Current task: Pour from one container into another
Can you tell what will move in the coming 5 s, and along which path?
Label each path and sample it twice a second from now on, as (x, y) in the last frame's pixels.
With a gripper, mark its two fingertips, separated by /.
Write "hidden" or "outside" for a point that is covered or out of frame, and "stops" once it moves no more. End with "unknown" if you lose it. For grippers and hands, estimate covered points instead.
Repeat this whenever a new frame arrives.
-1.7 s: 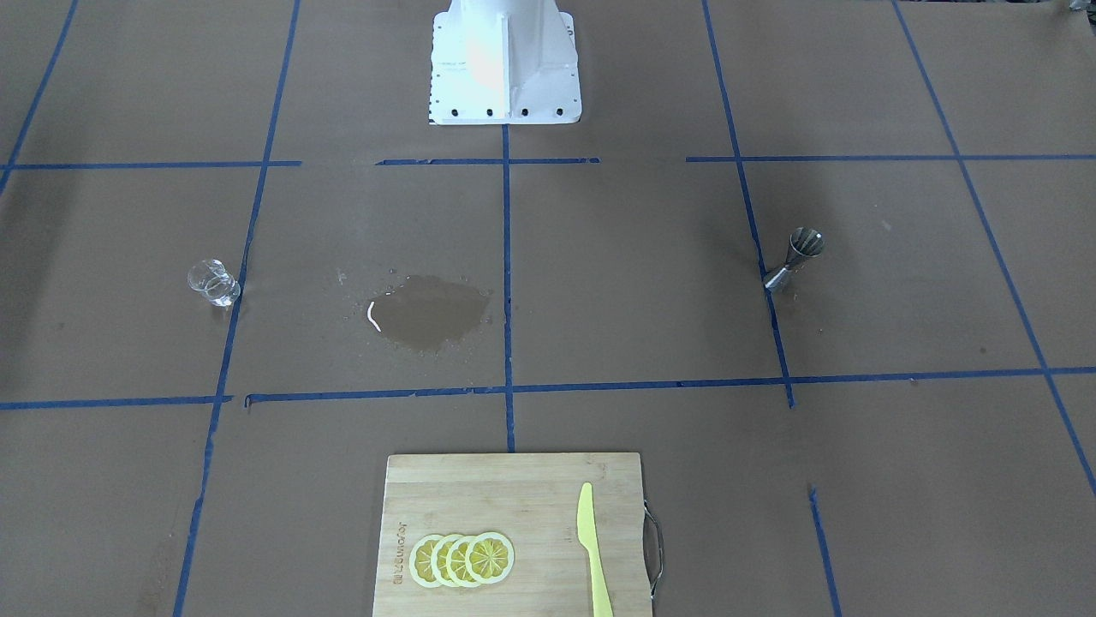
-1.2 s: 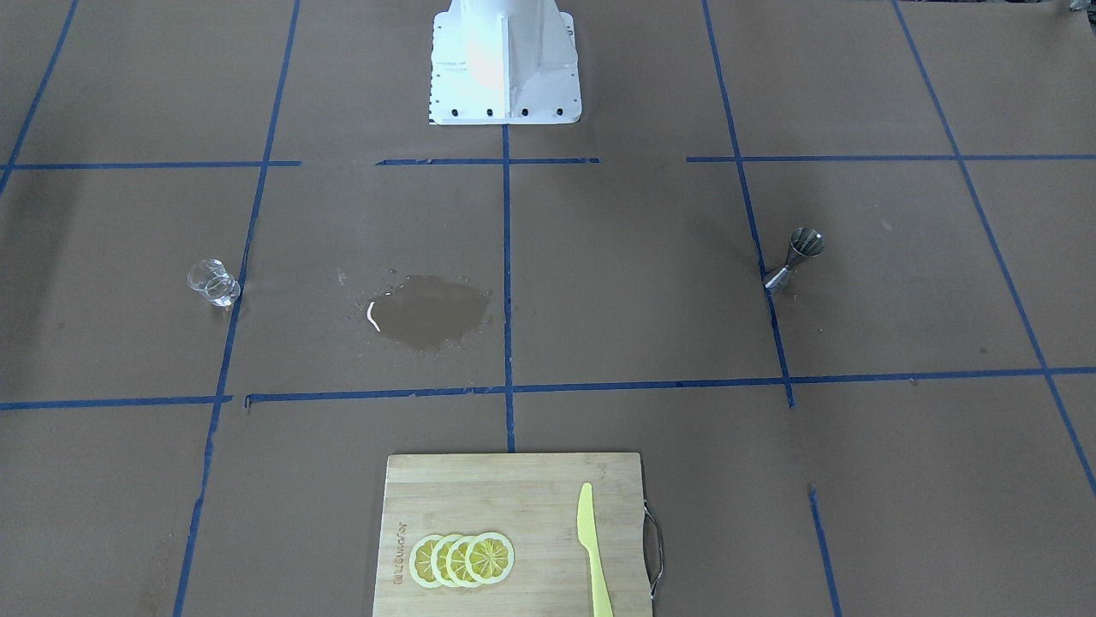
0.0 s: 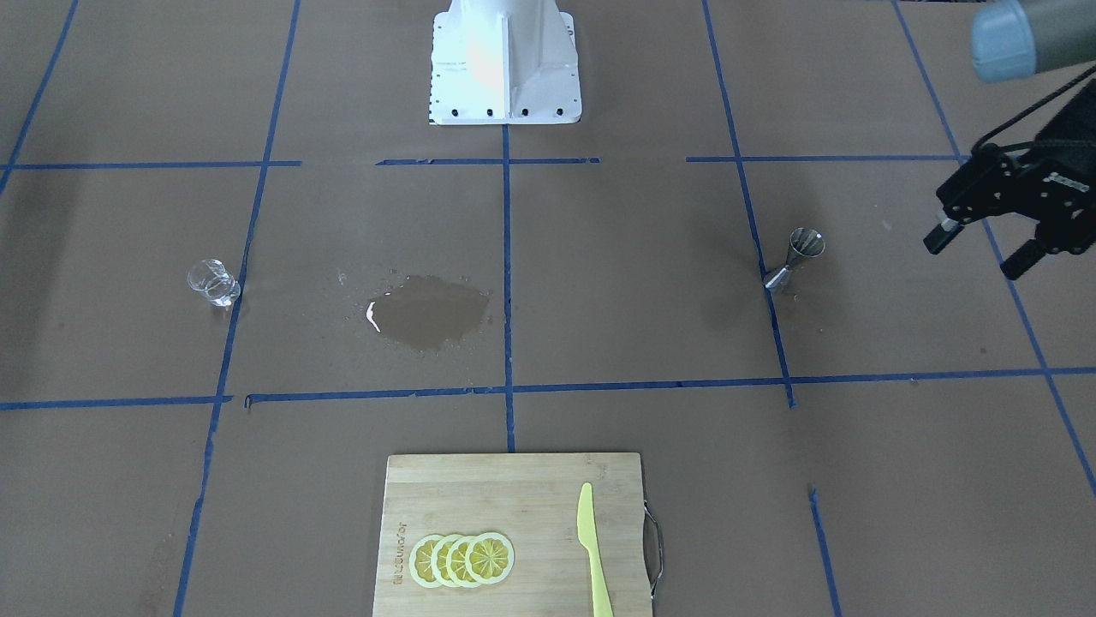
robot's left gripper: (1002, 273)/(930, 248) (943, 175)/(875, 158) (867, 147)/(808, 143) (787, 146)/(735, 151) (800, 173)/(751, 185) (808, 204)/(762, 218) (798, 221)/(751, 235) (806, 237)/(760, 250) (806, 256)/(764, 269) (807, 268)/(773, 279) (809, 272)/(781, 282)
robot's right gripper: outside outside outside outside (25, 153)/outside (78, 145)/(2, 152) (115, 152)/(42, 156) (122, 151)/(50, 156) stops

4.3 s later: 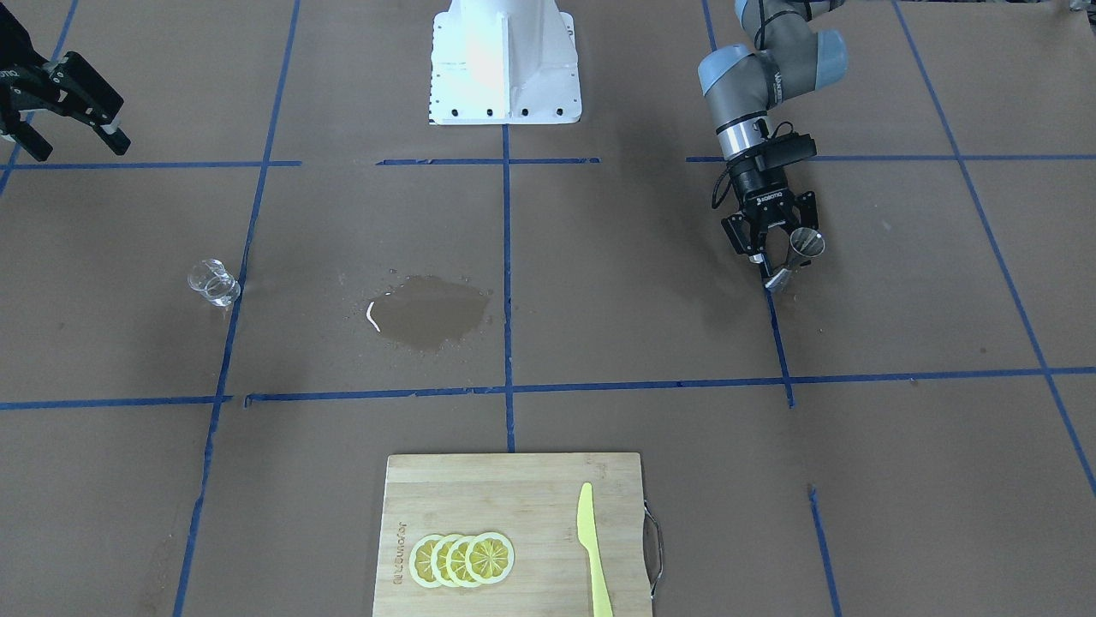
steel jigger: (793, 259) (793, 259) (793, 259) (789, 254) (779, 244) (769, 235) (758, 228) stops
robot's left gripper: (805, 265)/(769, 277) (809, 271)/(779, 282) (809, 274)/(783, 283) (798, 275)/(786, 278) (786, 263)/(774, 266) (772, 260)/(759, 263) (760, 255)/(746, 256) stops
robot's right gripper: (123, 151)/(51, 156) (123, 150)/(52, 155) (123, 150)/(51, 155) (122, 150)/(50, 155) (120, 152)/(46, 158) (143, 156)/(70, 166) (203, 170)/(131, 181) (199, 188)/(130, 199) (192, 207)/(125, 215) (212, 222)/(149, 227) (240, 240)/(180, 245)

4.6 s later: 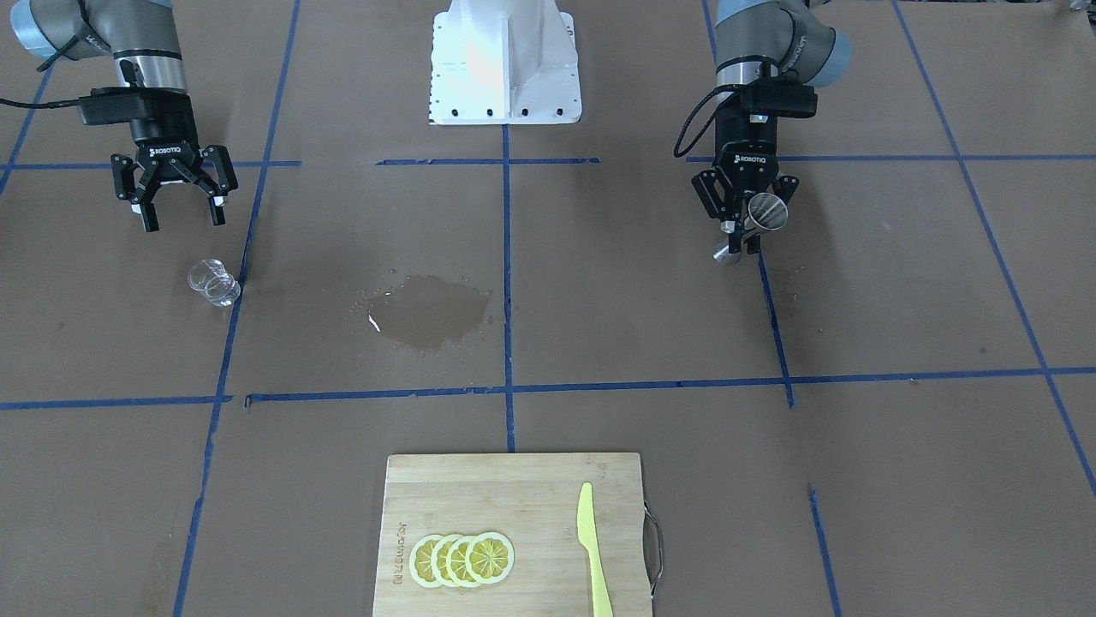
robot's right gripper: (219, 227)/(157, 232) (244, 245)/(184, 249) (250, 260)/(191, 262) (251, 268)/(191, 270) (251, 271)/(190, 272) (244, 279)/(183, 280) (253, 288)/(191, 289) (255, 292)/(193, 293) (248, 295)/(190, 296) (232, 303)/(197, 303) (226, 304)/(190, 305)

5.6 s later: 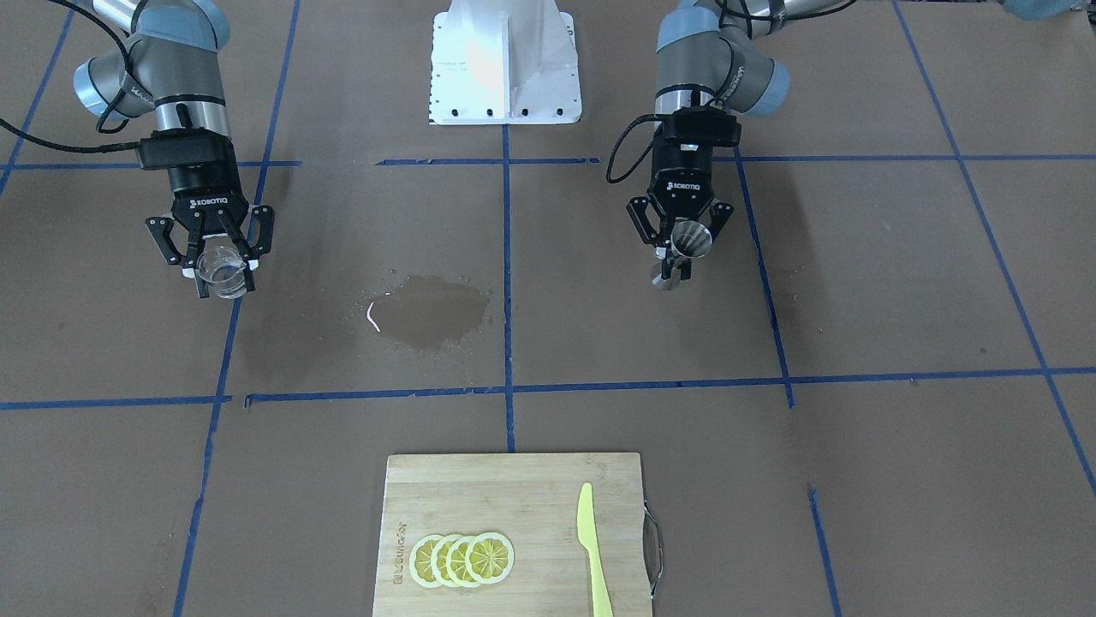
steel jigger: (683, 252) (641, 236) (598, 220) (557, 206) (528, 214) (499, 221) (477, 232) (457, 243) (450, 241) (437, 237) (428, 235)
clear glass measuring cup: (221, 271) (265, 268) (310, 265) (350, 260) (360, 240) (370, 220) (374, 214) (377, 211) (377, 218) (370, 224) (362, 224)
robot's left gripper: (683, 280)/(668, 279) (619, 257)/(604, 254) (578, 242)/(564, 238) (559, 234)/(544, 229) (533, 228)/(519, 223) (505, 244)/(491, 238) (479, 268)/(466, 262) (463, 272)/(450, 266) (454, 268)/(441, 261) (443, 263)/(431, 256) (432, 264)/(420, 257)
robot's right gripper: (252, 294)/(211, 300) (324, 295)/(284, 304) (369, 287)/(331, 299) (379, 283)/(341, 295) (390, 260)/(353, 272) (399, 238)/(362, 251) (402, 233)/(365, 247) (405, 233)/(369, 246) (409, 241)/(372, 253) (395, 251)/(358, 262) (388, 250)/(352, 261)

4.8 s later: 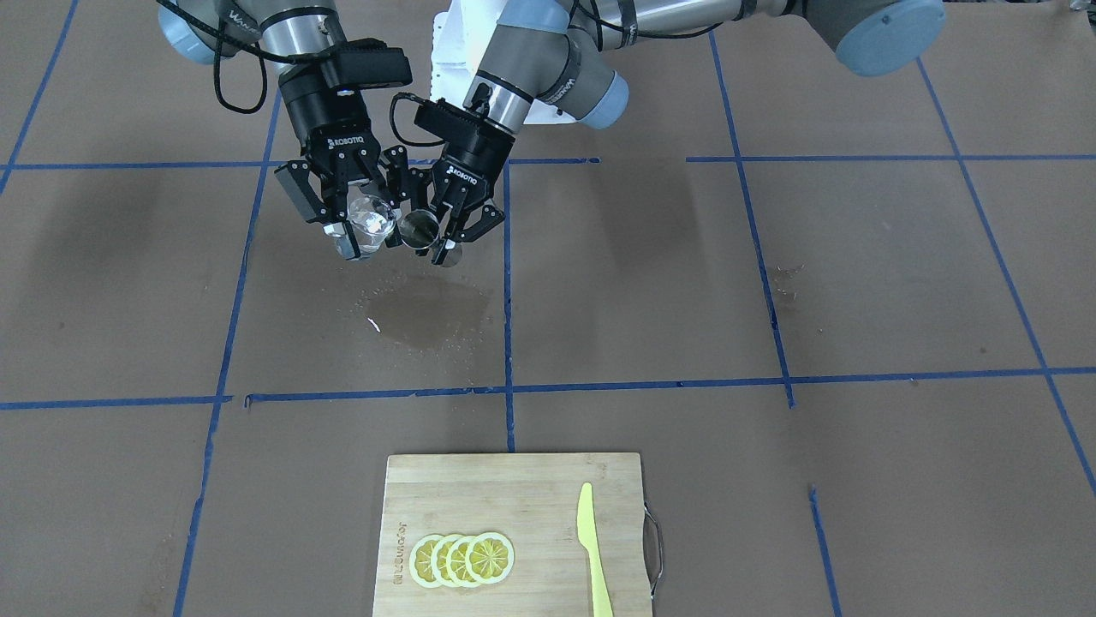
robot's right gripper: (392, 252)/(355, 263) (383, 247)/(348, 258) (380, 244)/(346, 254) (383, 243)/(350, 253) (385, 243)/(355, 252) (390, 240)/(365, 247) (392, 237)/(370, 242) (387, 238)/(367, 241) (387, 237)/(369, 239) stops

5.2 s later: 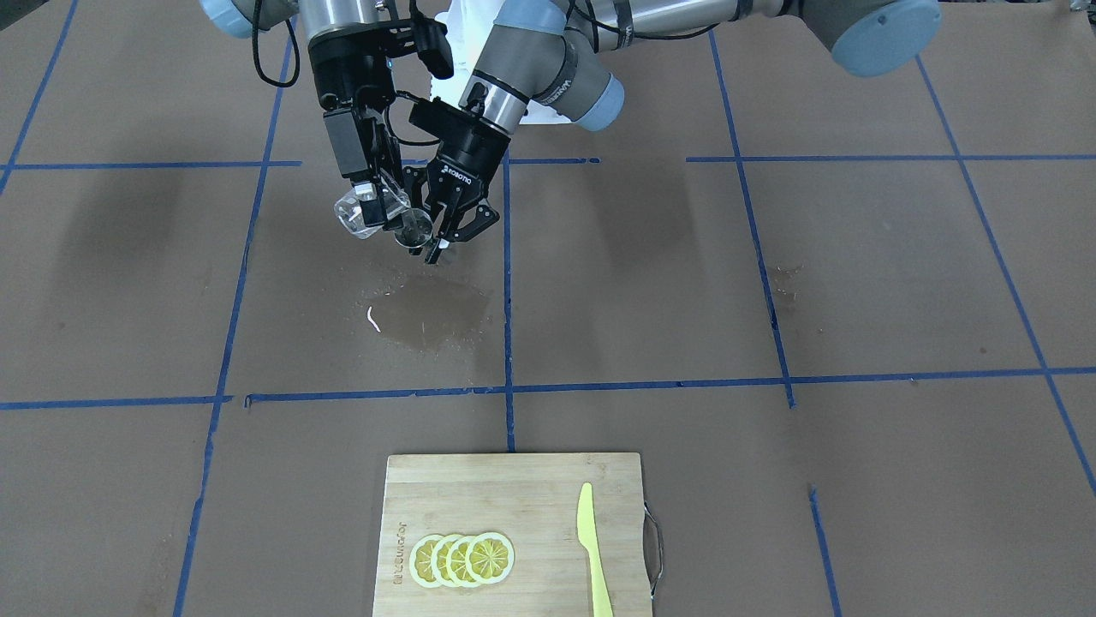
steel jigger: (423, 235) (424, 234) (424, 232) (427, 232) (452, 241) (477, 250) (520, 262) (631, 285) (725, 293) (801, 286) (865, 279)
clear glass measuring cup: (370, 207) (371, 203) (372, 199) (371, 196) (349, 199) (327, 202) (306, 205) (286, 212) (261, 222) (231, 233) (205, 243)
robot's left gripper: (427, 263)/(415, 255) (426, 262)/(414, 255) (426, 260)/(413, 253) (427, 260)/(415, 252) (428, 258)/(415, 250) (448, 257)/(435, 249) (514, 295)/(499, 289) (631, 320)/(615, 316) (737, 326)/(722, 326) (831, 305)/(817, 306) (869, 304)/(857, 307)
robot's right gripper: (392, 234)/(377, 232) (400, 230)/(382, 227) (401, 226)/(379, 225) (396, 226)/(368, 225) (380, 234)/(342, 235) (364, 233)/(316, 238) (333, 234)/(284, 240) (310, 241)/(263, 247) (273, 250)/(230, 253) (240, 257)/(199, 258) (225, 274)/(186, 275)

